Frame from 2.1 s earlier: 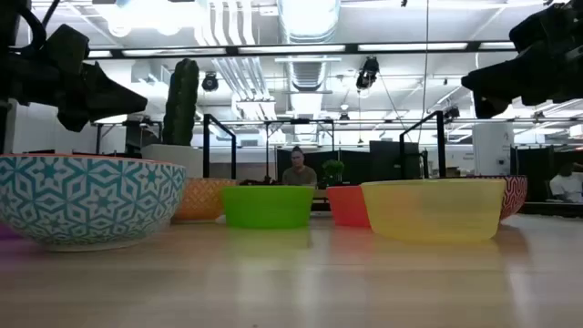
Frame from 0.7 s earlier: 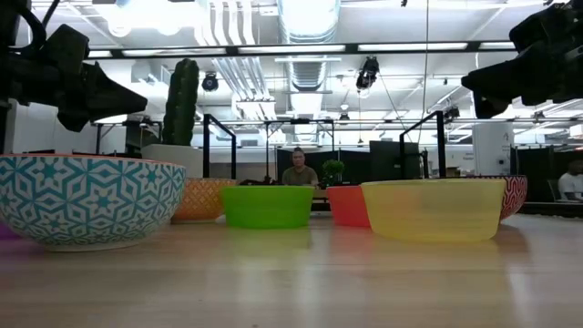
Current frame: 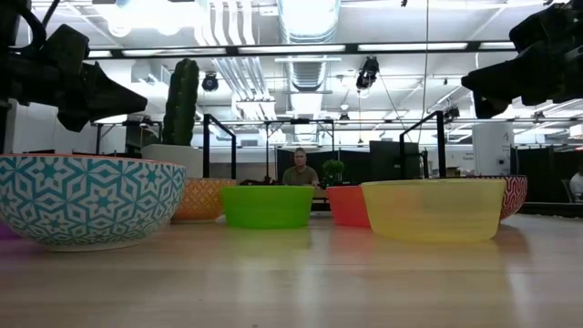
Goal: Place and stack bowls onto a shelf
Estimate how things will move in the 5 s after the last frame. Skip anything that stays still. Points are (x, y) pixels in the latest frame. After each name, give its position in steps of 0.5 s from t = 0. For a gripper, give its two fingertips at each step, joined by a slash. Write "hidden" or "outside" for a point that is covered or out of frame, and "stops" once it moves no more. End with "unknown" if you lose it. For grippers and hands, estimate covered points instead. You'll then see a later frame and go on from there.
robot's left gripper: (143, 105)/(144, 102) (143, 105)/(144, 102) (143, 105)/(144, 102) (143, 105)/(144, 102) (143, 105)/(144, 102) (143, 105)/(144, 102) (145, 76)/(145, 68) (139, 46)/(139, 37) outside outside (169, 1)/outside
robot's right gripper: (469, 95)/(464, 97) (469, 95)/(464, 97) (469, 95)/(464, 97) (469, 95)/(464, 97) (469, 95)/(464, 97) (469, 94)/(464, 97) (464, 73)/(460, 78) (430, 44)/(428, 49) (388, 55)/(386, 59) (351, 65)/(350, 68) (339, 120)/(338, 122)

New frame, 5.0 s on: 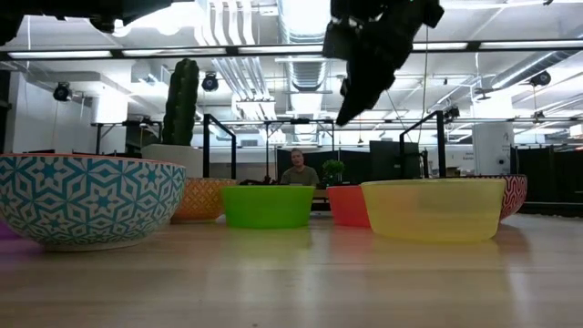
red plastic bowl: (367, 206) (367, 206) (367, 206) (370, 206) (354, 190) (324, 163) (281, 149) (268, 156) (262, 169) (258, 177) (258, 177)
robot's left gripper: (169, 1)/outside (168, 10)/(170, 8) stops
robot's right gripper: (340, 125)/(339, 126) (340, 167)/(339, 168) (322, 161)/(321, 161) (346, 198)/(342, 195) (347, 206)/(347, 206) (319, 153)/(319, 153) (289, 144)/(289, 144) (282, 167)/(282, 167) (281, 167)/(283, 168) (276, 135)/(282, 140) (312, 97)/(319, 105)

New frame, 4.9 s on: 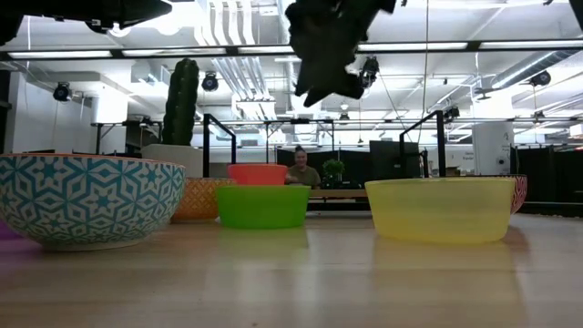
red patterned ceramic bowl: (477, 199) (477, 199) (477, 199) (477, 199) (465, 197) (419, 158) (389, 142) (365, 133) (360, 141) (361, 154) (362, 167)
robot's right gripper: (300, 98)/(306, 106) (390, 119)/(398, 122) (433, 158)/(440, 155) (433, 189)/(441, 186) (439, 204)/(440, 204) (399, 161)/(400, 161) (342, 109)/(342, 110) (341, 124)/(341, 124) (351, 154)/(351, 154) (343, 163)/(343, 163) (344, 166)/(345, 166)

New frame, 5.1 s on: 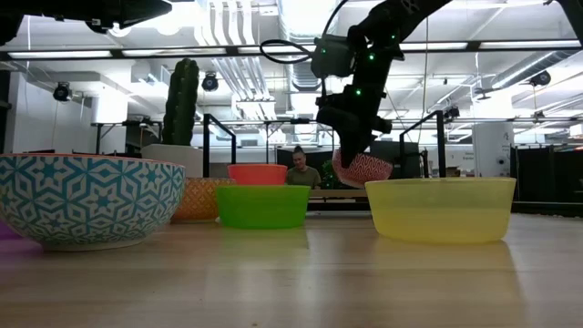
green plastic bowl: (262, 207) (262, 207) (262, 207) (262, 207) (262, 207) (262, 207) (262, 207) (263, 187) (265, 155) (266, 123) (268, 141)
robot's right gripper: (344, 166)/(345, 166) (344, 166)/(345, 166) (340, 165)/(343, 165) (334, 157)/(338, 157) (319, 107)/(323, 109) (286, 83)/(290, 88) (294, 158)/(305, 162) (298, 205)/(310, 206) (304, 206)/(305, 206) (290, 134)/(290, 134) (286, 143)/(286, 143)

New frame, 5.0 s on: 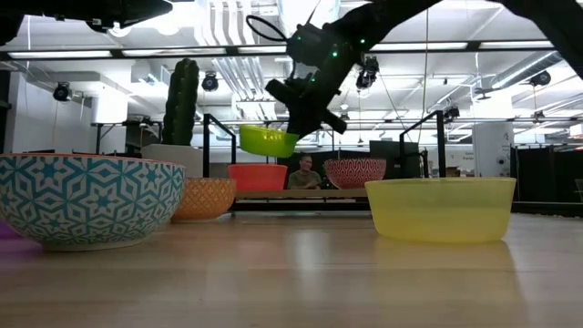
green plastic bowl: (268, 141) (261, 160) (262, 161) (262, 162) (262, 166) (262, 169) stops
orange patterned ceramic bowl: (195, 200) (195, 200) (195, 200) (195, 200) (195, 200) (195, 200) (195, 200) (195, 200) (195, 200) (195, 200) (205, 188)
robot's left gripper: (168, 9)/(170, 7) (168, 9)/(171, 7) (168, 9)/(171, 7) (168, 9)/(170, 7) (168, 9)/(170, 7) (170, 9)/(173, 5) (229, 45)/(231, 40) (205, 131)/(204, 134) (207, 151)/(205, 152) (209, 186)/(210, 187) (201, 196)/(201, 196)
robot's right gripper: (286, 143)/(286, 143) (278, 149)/(282, 150) (272, 140)/(277, 142) (276, 141)/(276, 141) (281, 146)/(281, 146) (298, 88)/(298, 88) (385, 58)/(385, 58) (428, 50)/(428, 50) (451, 35)/(451, 35) (459, 38)/(459, 38) (460, 38)/(460, 38)

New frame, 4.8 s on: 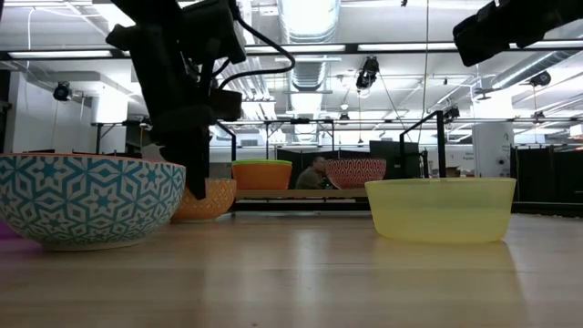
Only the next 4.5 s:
orange patterned ceramic bowl: (195, 200) (220, 169) (280, 154) (340, 139) (355, 147) (356, 155) (355, 159) stops
robot's left gripper: (199, 197)/(200, 198) (234, 155)/(234, 155) (327, 72)/(327, 72) (363, 123)/(363, 123) (365, 140)/(366, 140) (366, 121)/(371, 122) (365, 140)/(368, 141) (366, 128)/(368, 129) (362, 131)/(363, 131) (354, 139)/(356, 140)
robot's right gripper: (460, 39)/(460, 39) (460, 38)/(460, 38) (460, 38)/(460, 38) (465, 47)/(465, 47) (466, 51)/(466, 51) (466, 51)/(466, 51) (466, 51)/(466, 51) (466, 52)/(466, 52) (467, 60)/(467, 60) (468, 60)/(467, 60)

